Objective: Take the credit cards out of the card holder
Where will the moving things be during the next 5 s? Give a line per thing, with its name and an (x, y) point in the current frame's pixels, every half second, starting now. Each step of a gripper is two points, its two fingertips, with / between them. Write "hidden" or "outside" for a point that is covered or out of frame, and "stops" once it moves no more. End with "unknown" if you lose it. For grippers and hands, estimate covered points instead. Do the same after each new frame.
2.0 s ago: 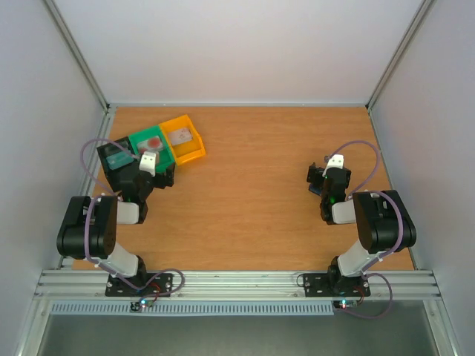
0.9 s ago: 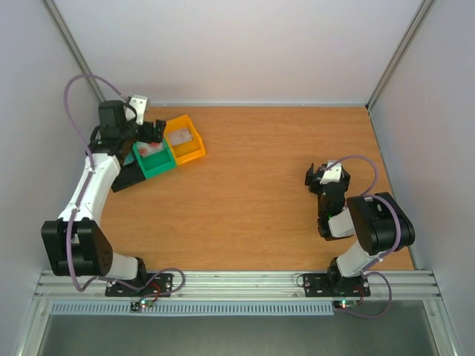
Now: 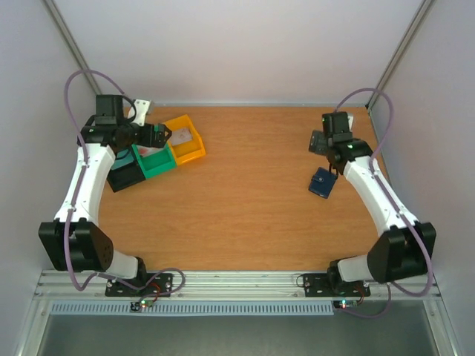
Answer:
blue card holder: (322, 182) (322, 182) (322, 182) (321, 183) (277, 165) (232, 147) (218, 142) (220, 142) (216, 144) (217, 149) (217, 153)
robot's left gripper: (145, 128)/(170, 133) (152, 138)/(175, 142) (152, 138)/(176, 142) (152, 138)/(176, 142) (160, 142)/(181, 144) (204, 144)/(215, 146) (199, 138)/(208, 138) (200, 132)/(215, 137) (213, 142)/(215, 143) (211, 145)/(213, 146) (212, 147)/(214, 148)
robot's right gripper: (318, 145)/(347, 141) (311, 181)/(336, 180) (306, 188)/(330, 188) (309, 188)/(327, 187) (274, 179)/(289, 172) (217, 168)/(228, 151) (217, 164)/(227, 146) (221, 163)/(229, 147) (218, 164)/(225, 148) (232, 176)/(243, 145) (219, 158)/(223, 150)

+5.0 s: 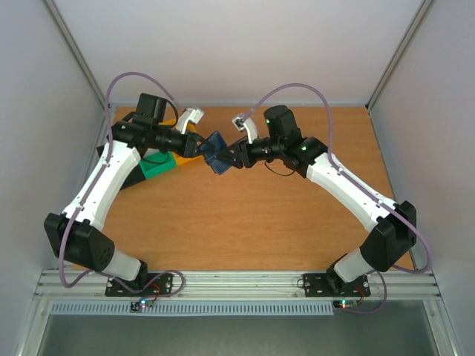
blue card holder: (217, 153) (215, 153) (216, 150) (219, 154) (221, 165) (227, 155) (224, 157) (212, 174) (206, 181) (203, 181) (201, 174)
robot's left gripper: (212, 148)/(214, 149) (211, 149)/(212, 150) (211, 148)/(213, 149) (212, 145)/(214, 146) (216, 161)/(217, 163) (207, 151)/(218, 165) (179, 173)/(192, 203) (200, 183)/(201, 198) (197, 193)/(197, 193) (197, 178)/(198, 192) (201, 182)/(201, 183)
robot's right gripper: (218, 159)/(223, 151) (214, 160)/(215, 157) (197, 192)/(198, 180) (235, 175)/(248, 148) (223, 176)/(226, 165) (230, 161)/(231, 159) (228, 160)/(229, 158) (216, 180)/(216, 178) (213, 188)/(212, 185) (208, 188)/(208, 185) (207, 190)/(206, 168)

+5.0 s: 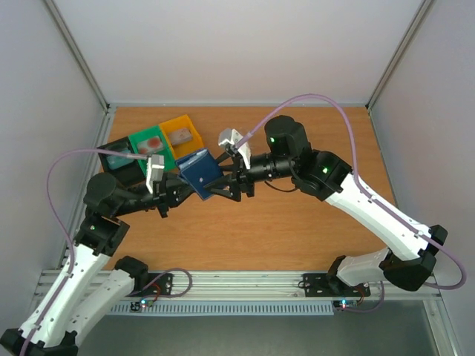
blue card holder: (200, 174) (189, 174) (188, 174) (197, 174) (206, 178) (211, 180) (211, 180) (210, 179) (208, 178) (202, 179) (198, 179)
white card with red circles: hidden hidden hidden (213, 173) (223, 178) (230, 179) (228, 179) (224, 178) (220, 177) (212, 179) (208, 178)
robot's left gripper: (201, 181)/(201, 181) (180, 181)/(181, 182) (180, 185)/(181, 185) (187, 188)/(187, 188) (198, 192)/(198, 193) (199, 198)/(199, 198) (200, 198)/(200, 198) (202, 196)/(202, 197) (195, 183)/(203, 195) (194, 180)/(206, 193) (197, 178)/(205, 187)
robot's right gripper: (208, 190)/(208, 165) (214, 179)/(227, 152) (190, 196)/(205, 168) (200, 188)/(217, 162) (224, 196)/(227, 178) (230, 184)/(232, 175) (227, 182)/(228, 181) (219, 175)/(221, 170) (218, 174)/(219, 172) (211, 181)/(212, 179) (206, 181)/(207, 179)

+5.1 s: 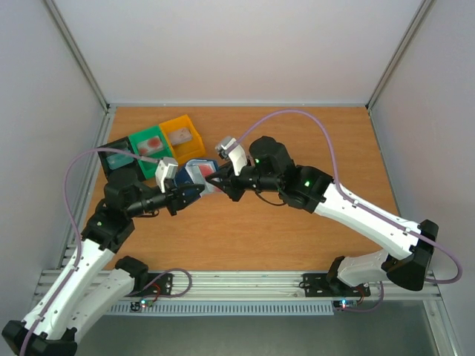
blue card holder: (197, 179) (217, 165) (237, 150) (245, 146) (230, 158) (215, 170) (204, 178) (201, 177) (199, 172) (200, 174) (203, 178)
white card with red circles: (207, 177) (227, 164) (247, 151) (254, 147) (239, 159) (225, 172) (214, 180) (212, 180) (212, 175) (214, 176) (216, 180)
robot's left gripper: (200, 182)/(203, 185) (206, 195)/(206, 196) (194, 178)/(203, 186) (206, 179)/(210, 188) (211, 172)/(214, 177) (201, 177)/(206, 181) (205, 184)/(206, 193) (205, 181)/(204, 191) (204, 178)/(205, 185) (205, 182)/(205, 183) (207, 187)/(207, 187)
robot's right gripper: (207, 179)/(207, 177) (218, 189)/(218, 182) (237, 177)/(237, 175) (250, 144)/(251, 143) (216, 159)/(218, 158) (209, 172)/(210, 170) (217, 185)/(217, 183) (213, 181)/(213, 179) (212, 177)/(212, 175) (216, 177)/(216, 176) (219, 184)/(219, 180)

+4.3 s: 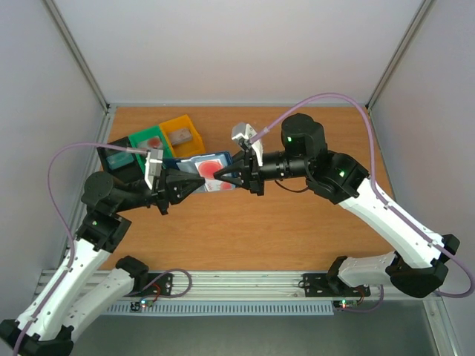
blue card holder: (199, 173) (202, 176) (206, 180) (209, 185) (211, 189) (212, 191) (213, 193) (214, 192) (212, 190) (214, 193) (216, 195)
white card with red circles: (213, 175) (215, 179) (217, 183) (218, 188) (218, 192) (219, 195) (219, 197) (220, 197) (218, 194) (219, 197) (220, 199)
robot's left gripper: (205, 179)/(205, 179) (207, 187)/(207, 187) (207, 188)/(207, 188) (207, 191)/(207, 191) (207, 196)/(207, 196) (207, 197)/(207, 197) (207, 199)/(207, 200) (207, 196)/(206, 202) (209, 190)/(208, 198) (211, 196)/(211, 196) (210, 199)/(210, 199)
robot's right gripper: (213, 176)/(213, 174) (219, 182)/(219, 179) (222, 188)/(221, 180) (229, 187)/(229, 187) (232, 195)/(231, 189) (232, 194)/(232, 193) (233, 196)/(233, 195) (233, 196)/(233, 195) (232, 193)/(232, 192) (232, 196)/(232, 195) (234, 199)/(234, 195)

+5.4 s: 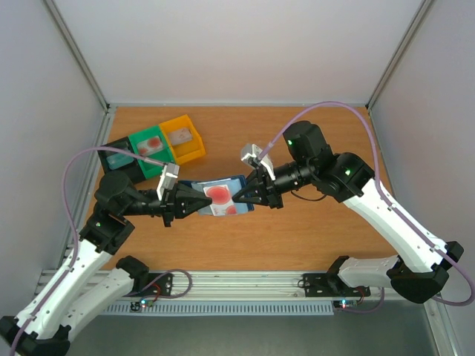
blue card holder: (216, 195) (220, 196) (220, 195) (220, 197) (221, 198) (222, 198) (223, 199) (223, 198) stops
robot's right gripper: (235, 198)/(234, 196) (240, 199)/(240, 197) (239, 199)/(239, 198) (240, 200)/(239, 199) (240, 201)/(240, 199) (241, 201)/(241, 200) (242, 202)/(241, 200) stops

